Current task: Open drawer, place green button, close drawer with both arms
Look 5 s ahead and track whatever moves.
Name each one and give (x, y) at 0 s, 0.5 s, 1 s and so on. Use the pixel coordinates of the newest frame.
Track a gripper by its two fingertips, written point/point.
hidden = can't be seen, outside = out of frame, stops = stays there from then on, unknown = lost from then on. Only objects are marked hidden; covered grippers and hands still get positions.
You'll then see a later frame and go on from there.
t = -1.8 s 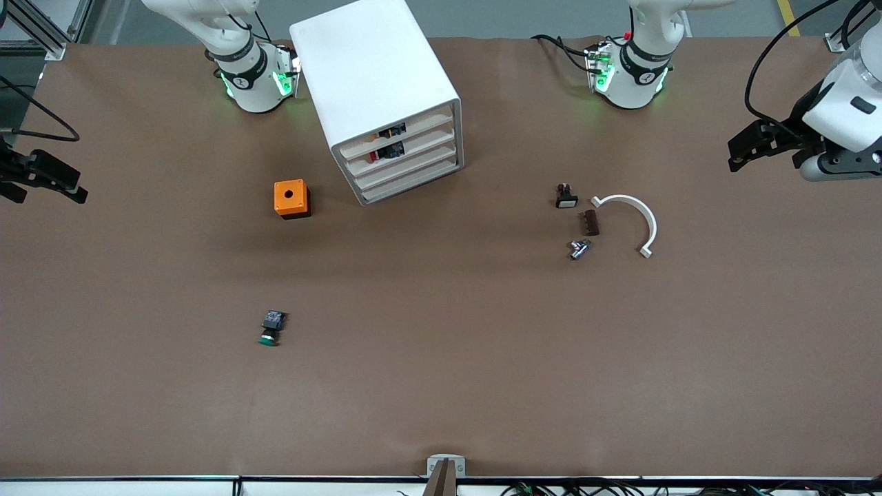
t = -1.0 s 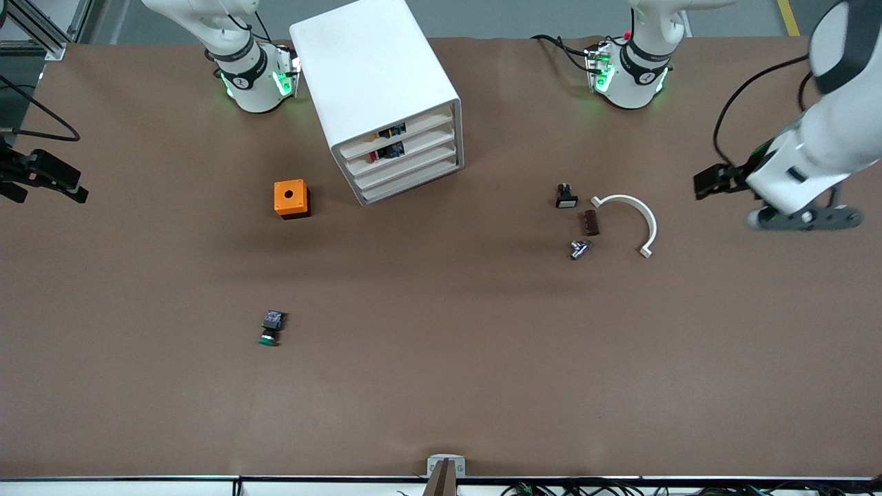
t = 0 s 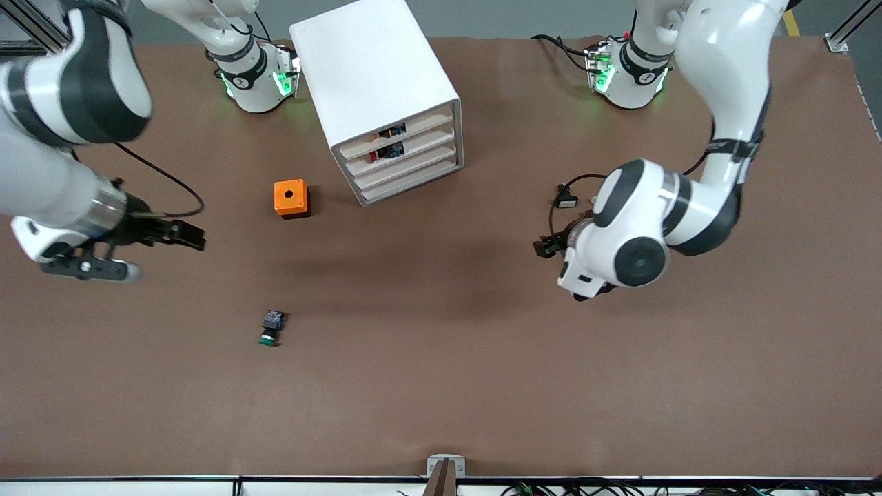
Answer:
green button: (271, 328) (271, 328) (271, 328) (271, 328) (271, 327) (261, 315) (252, 303) (284, 264) (318, 240) hidden (407, 210)
white drawer: (397, 142) (397, 142) (397, 142) (397, 142) (397, 142) (397, 142) (397, 142) (403, 155) (417, 183) (419, 189) (420, 192)
robot's left gripper: (543, 239)/(581, 223) (499, 244)/(524, 215) (461, 240)/(470, 206) (440, 229)/(438, 200) (427, 187)/(422, 163) (426, 172)/(421, 154) (420, 160)/(420, 156) (430, 182)/(430, 178) (446, 207)/(446, 203) (450, 219)/(451, 205) (471, 253)/(474, 222)
robot's right gripper: (153, 240)/(200, 245) (230, 286)/(269, 295) (251, 310)/(286, 318) (259, 315)/(292, 322) (263, 318)/(281, 322) (260, 317)/(275, 320) (248, 290)/(263, 296) (280, 244)/(295, 255) (351, 208)/(362, 224) (396, 190)/(403, 205) (415, 198)/(420, 212)

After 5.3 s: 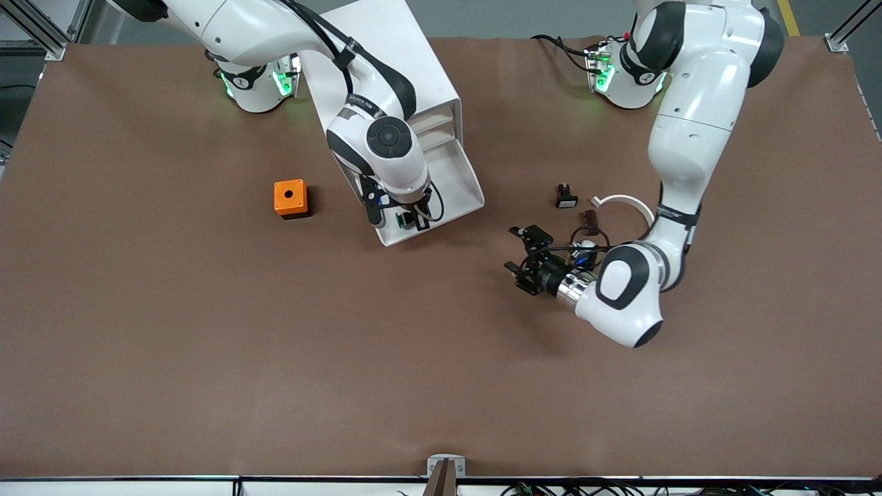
green button: (412, 218) (415, 222) (415, 222) (415, 222) (415, 222) (414, 220) (412, 217) (411, 215) hidden hidden (390, 169)
white drawer: (420, 192) (420, 192) (420, 192) (420, 192) (420, 192) (419, 190) (417, 186) (411, 173) (401, 152) (397, 142) (397, 142)
robot's left gripper: (505, 262)/(510, 230) (560, 268)/(565, 232) (565, 259)/(580, 218) (511, 274)/(539, 244) (462, 273)/(493, 250) (432, 258)/(464, 240) (423, 247)/(456, 233) (408, 221)/(441, 211) (393, 199)/(425, 189) (386, 187)/(419, 177) (395, 212)/(428, 199)
robot's right gripper: (419, 207)/(423, 222) (423, 210)/(430, 241) (361, 233)/(382, 268) (265, 254)/(300, 280) (136, 260)/(184, 272) (54, 245)/(112, 244) (42, 225)/(100, 223) (33, 204)/(92, 203) (25, 195)/(86, 194) stops

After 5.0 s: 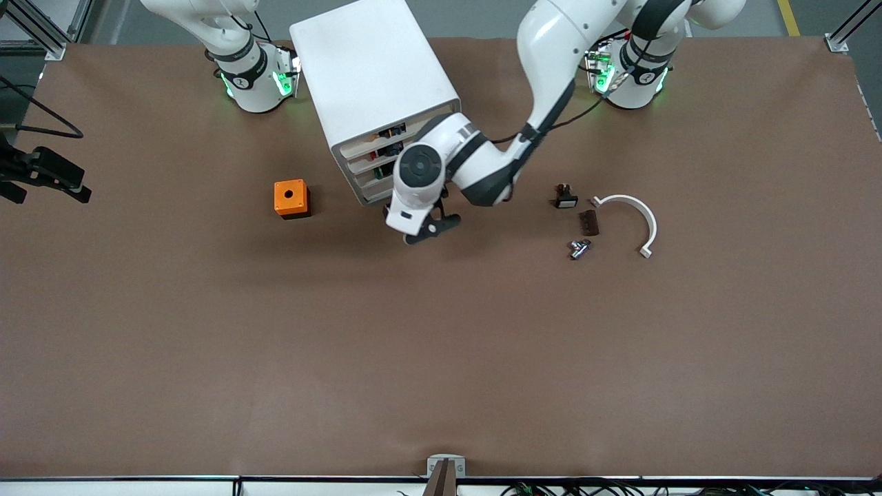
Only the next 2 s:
robot's left gripper: (397, 215)/(430, 201) (476, 248)/(514, 228) (602, 237)/(651, 222) (728, 209)/(783, 199) (753, 177)/(812, 171)
robot's right gripper: (26, 198)/(86, 197) (24, 193)/(85, 193) (6, 191)/(67, 193) (24, 192)/(85, 191) (15, 189)/(77, 189)

